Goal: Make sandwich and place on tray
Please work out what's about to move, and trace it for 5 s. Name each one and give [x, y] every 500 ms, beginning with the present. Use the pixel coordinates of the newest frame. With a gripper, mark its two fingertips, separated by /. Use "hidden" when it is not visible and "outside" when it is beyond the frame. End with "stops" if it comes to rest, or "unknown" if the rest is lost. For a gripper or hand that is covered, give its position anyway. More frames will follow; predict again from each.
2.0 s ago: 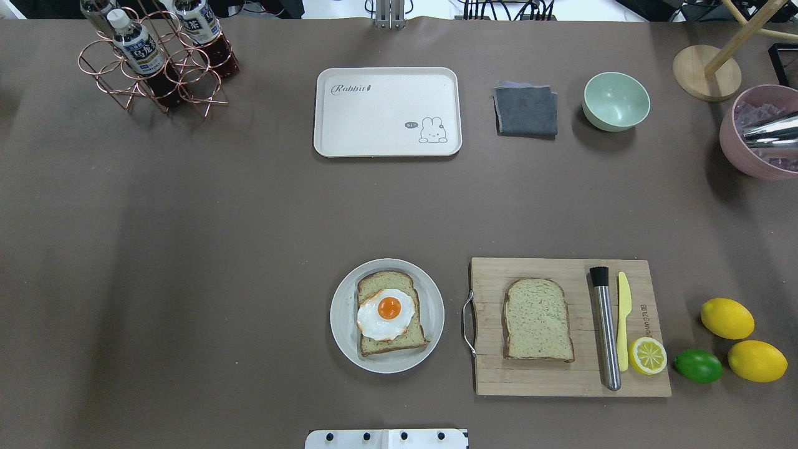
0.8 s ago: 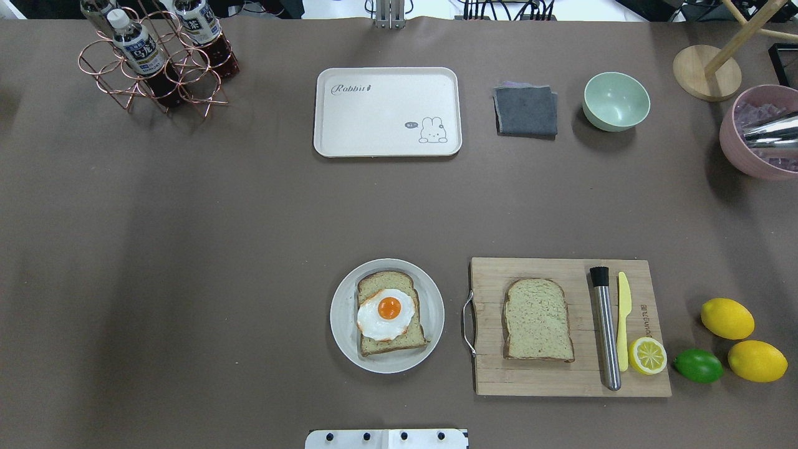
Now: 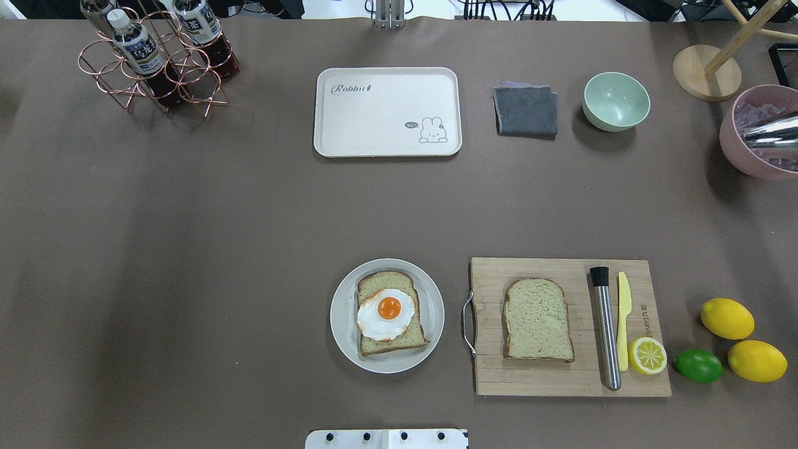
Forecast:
robot's left gripper: outside outside outside outside outside outside outside outside outside/[3, 159] [86, 160]/[122, 158] [171, 184]/[208, 181]
robot's right gripper: outside outside outside outside outside outside outside outside outside [722, 139]/[763, 142] [632, 167]/[670, 177]

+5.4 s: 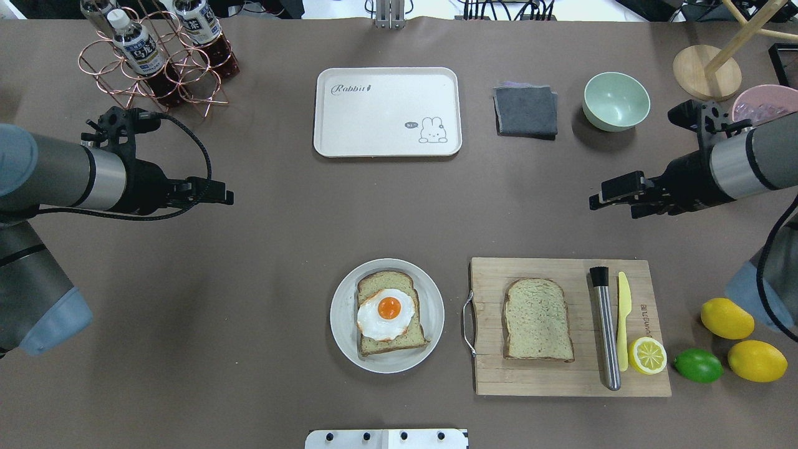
plain bread slice: [537, 321] [537, 321] [537, 321] [537, 321] [537, 321] [537, 321] [534, 321] [530, 321] [515, 315] [452, 317] [386, 320]
robot's right gripper: [596, 200]/[634, 209] [547, 256]/[586, 257] [544, 293]/[583, 290] [542, 308]/[574, 305] [541, 317]/[571, 314] [545, 323]/[575, 319] [546, 324]/[567, 322] [553, 323]/[555, 323] [532, 313]/[534, 314] [469, 309]/[470, 310] [412, 324]/[413, 324]

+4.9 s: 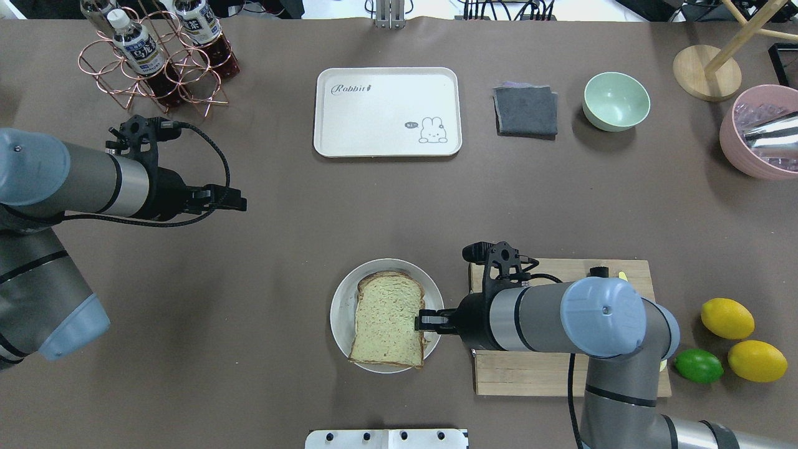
plain bread slice: [388, 321] [378, 317] [385, 308] [387, 304] [387, 303] [387, 303] [387, 303] [387, 303] [387, 303] [392, 299] [396, 253]
round white plate: [387, 316] [387, 316] [387, 316] [387, 316] [387, 316] [387, 316] [387, 316] [387, 316] [387, 316] [392, 312] [396, 268]
bread slice with brown crust: [390, 314] [390, 314] [390, 314] [390, 314] [390, 314] [390, 314] [390, 314] [390, 314] [390, 314] [396, 311] [400, 267]
robot's left gripper: [203, 207]/[244, 205] [203, 208]/[243, 205] [203, 208]/[244, 205] [208, 206]/[249, 203] [226, 204]/[266, 201] [276, 245]/[316, 238] [309, 288]/[342, 285] [322, 308]/[349, 308] [330, 311]/[350, 311] [343, 309]/[345, 309] [347, 299]/[349, 299]
robot's right gripper: [419, 323]/[420, 323] [404, 317]/[406, 317] [414, 307]/[416, 307] [403, 304]/[418, 306] [394, 289]/[436, 294] [435, 237]/[476, 248] [472, 204]/[512, 217] [477, 200]/[517, 214] [480, 199]/[520, 213] stops

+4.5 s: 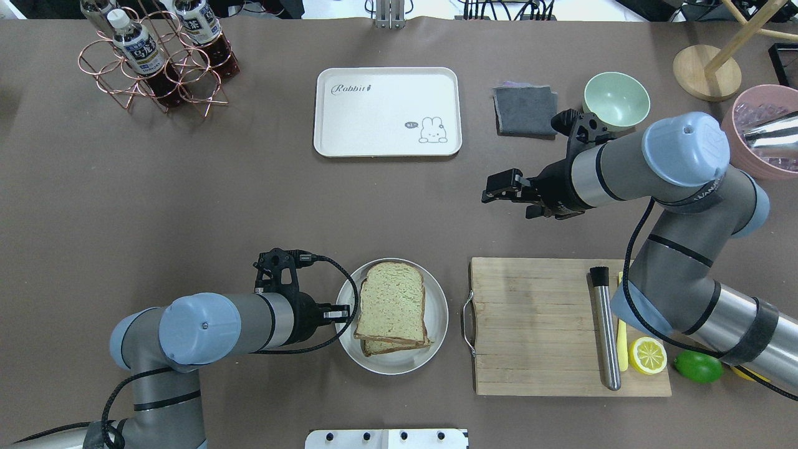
plain bread slice: [391, 303] [396, 258] [400, 213] [401, 169] [396, 128] [393, 87] [391, 87] [391, 95] stops
round white plate: [391, 317] [396, 272] [401, 227] [403, 184] [399, 143] [396, 98] [393, 98] [394, 106] stops
bread slice with brown crust: [395, 316] [399, 272] [403, 228] [405, 186] [401, 145] [397, 102] [394, 101] [395, 110] stops
robot's left gripper: [342, 310]/[344, 310] [346, 301]/[349, 301] [351, 253]/[353, 253] [354, 192]/[356, 191] [359, 145]/[361, 144] [360, 126]/[361, 124] [358, 123]/[359, 121] [357, 135]/[366, 125] [348, 131]/[365, 112] [321, 114]/[342, 92] [273, 124]/[303, 96]
robot's right gripper: [483, 198]/[523, 213] [484, 199]/[524, 214] [485, 199]/[525, 214] [508, 206]/[547, 221] [523, 211]/[561, 225] [524, 211]/[562, 225] [525, 211]/[563, 225] [524, 210]/[562, 224] [522, 210]/[560, 224] [521, 209]/[558, 223] [526, 205]/[564, 219]

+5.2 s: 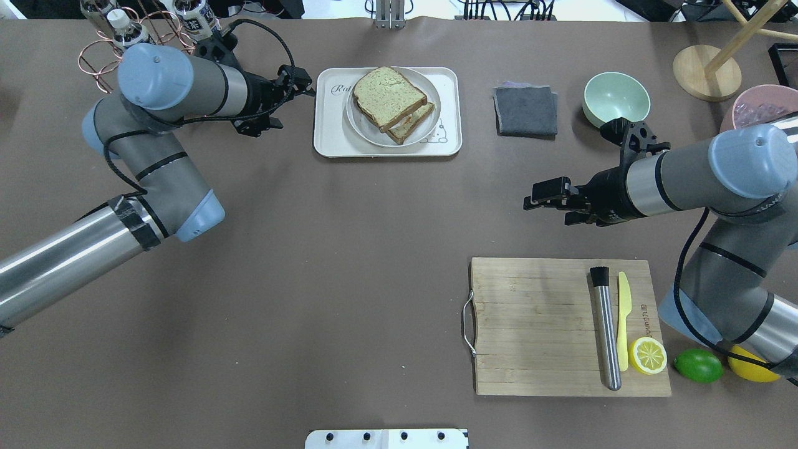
robot's left gripper: [248, 130]/[280, 104] [135, 130]/[171, 114] outside/[34, 103] outside outside outside outside stops
robot's right gripper: [536, 198]/[574, 212] [612, 181]/[653, 189] [777, 186]/outside outside outside outside outside outside stops

